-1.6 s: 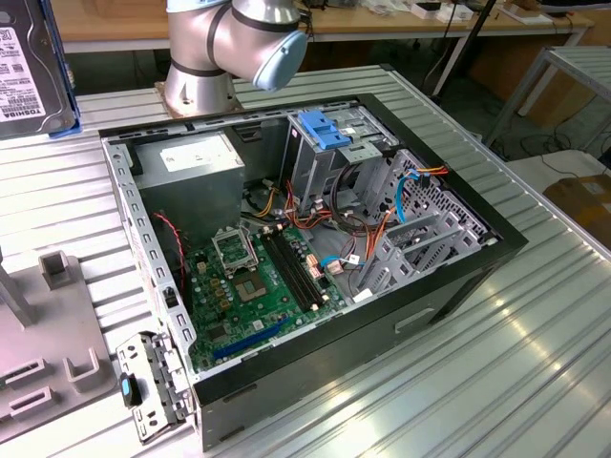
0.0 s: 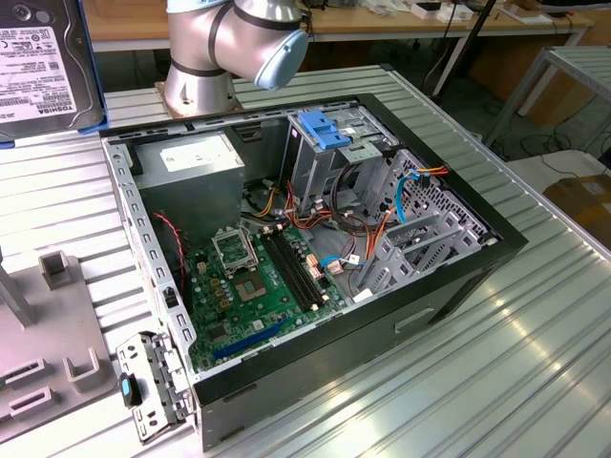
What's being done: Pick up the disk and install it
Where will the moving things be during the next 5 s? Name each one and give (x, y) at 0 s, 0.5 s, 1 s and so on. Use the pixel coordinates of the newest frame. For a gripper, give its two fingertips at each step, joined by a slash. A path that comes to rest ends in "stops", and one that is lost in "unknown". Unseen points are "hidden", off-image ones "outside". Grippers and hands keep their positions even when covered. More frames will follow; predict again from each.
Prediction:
hard disk in blue caddy: (22, 42) (34, 41) (46, 41) (58, 40) (70, 39) (83, 38) (96, 37) (109, 36) (135, 35) (160, 33) (186, 32)
gripper: outside outside outside outside outside/(18, 3) outside/(35, 2) outside/(56, 2) outside/(72, 2) outside/(91, 1) outside/(132, 0) outside/(157, 0)

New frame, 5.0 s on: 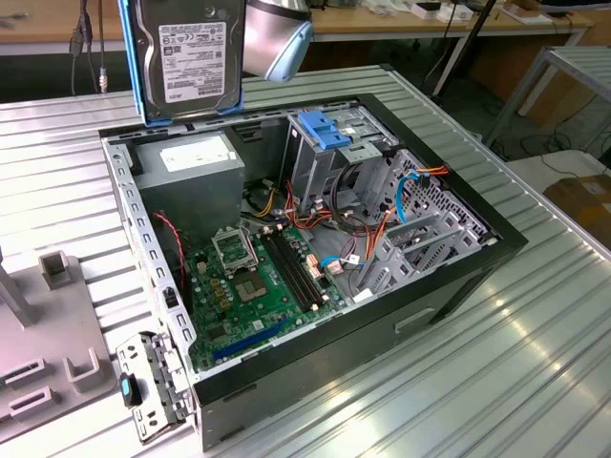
hard disk in blue caddy: (186, 32) (208, 30) (230, 28) (240, 28) (243, 29) (245, 31) (247, 32) (249, 34) stops
gripper: outside/(157, 0) outside outside outside outside outside/(229, 2) outside/(234, 8) stops

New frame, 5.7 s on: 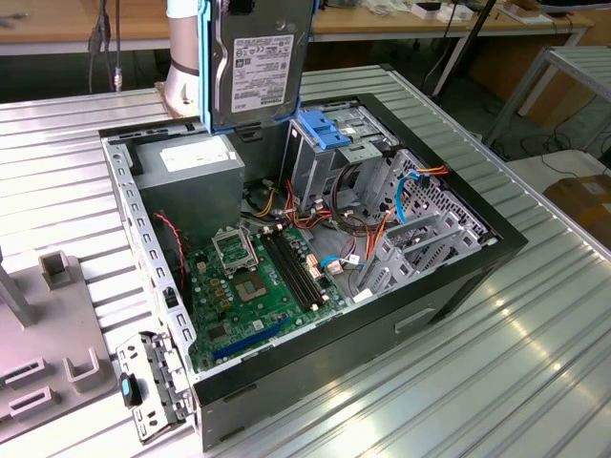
hard disk in blue caddy: (255, 41) (259, 46) (261, 50) (263, 53) (267, 58) (273, 64) (280, 71) (288, 77) (297, 83) (305, 89) (314, 94)
gripper: (227, 1)/(241, 14) (230, 5)/(244, 18) (233, 9)/(248, 22) (235, 10)/(249, 24) (240, 16)/(255, 30) (245, 23)/(261, 37) (250, 27)/(266, 42) (254, 32)/(271, 48) (260, 39)/(278, 55) (266, 51)/(283, 68) (295, 52)/(312, 68)

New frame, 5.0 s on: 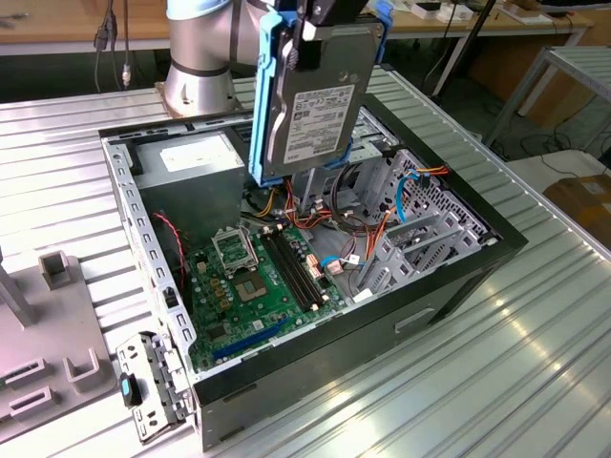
hard disk in blue caddy: (314, 94) (354, 92) (373, 96) (388, 108) (400, 125) (419, 138) (422, 142) (431, 151) (436, 158) (439, 166) (443, 173)
gripper: (295, 52)/(312, 68) (334, 51)/(353, 66) (356, 52)/(375, 67) (371, 66)/(390, 82) (385, 84)/(406, 100) (396, 96)/(416, 113) (416, 100)/(436, 117) (427, 113)/(447, 130) (431, 116)/(450, 134) (445, 119)/(463, 136) (445, 139)/(463, 156)

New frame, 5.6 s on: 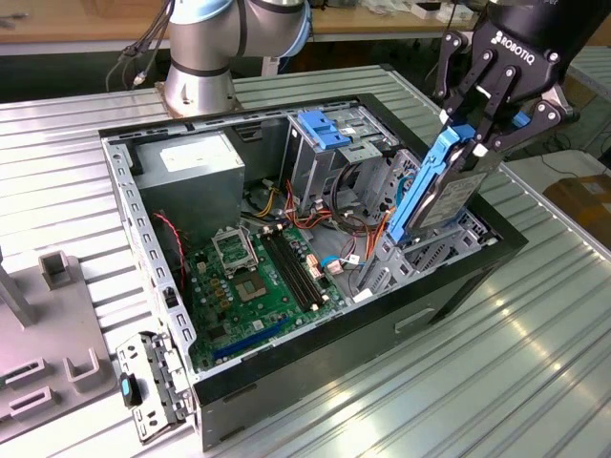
hard disk in blue caddy: (448, 181) (448, 185) (446, 189) (443, 193) (440, 198) (438, 201) (436, 203) (435, 205) (434, 207) (432, 211) (428, 218)
gripper: (445, 146)/(463, 163) (446, 150)/(463, 168) (445, 153)/(462, 171) (441, 158)/(458, 176) (438, 165)/(454, 182) (434, 171)/(450, 188) (433, 173)/(449, 190) (432, 174)/(448, 191) (431, 175)/(447, 192) (429, 180)/(444, 197) (424, 187)/(439, 204)

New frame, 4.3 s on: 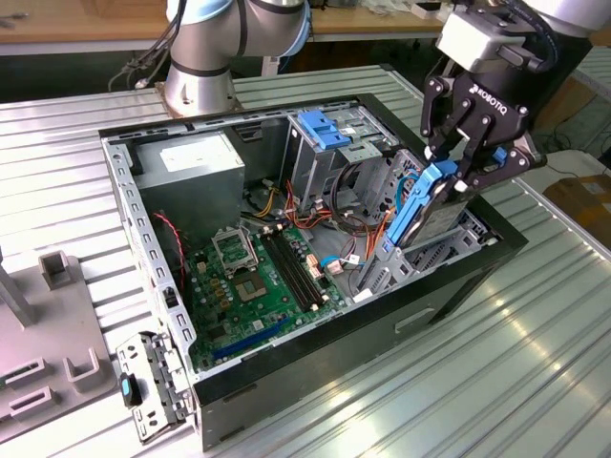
hard disk in blue caddy: (433, 208) (429, 215) (424, 222) (419, 230) (415, 238) (411, 246) (407, 254) stops
gripper: (430, 178)/(446, 195) (426, 184)/(442, 201) (421, 192)/(436, 209) (416, 201)/(430, 218) (412, 208)/(426, 225) (410, 212)/(423, 229) (408, 210)/(425, 231) (418, 217)/(422, 222) (439, 212)/(440, 213) stops

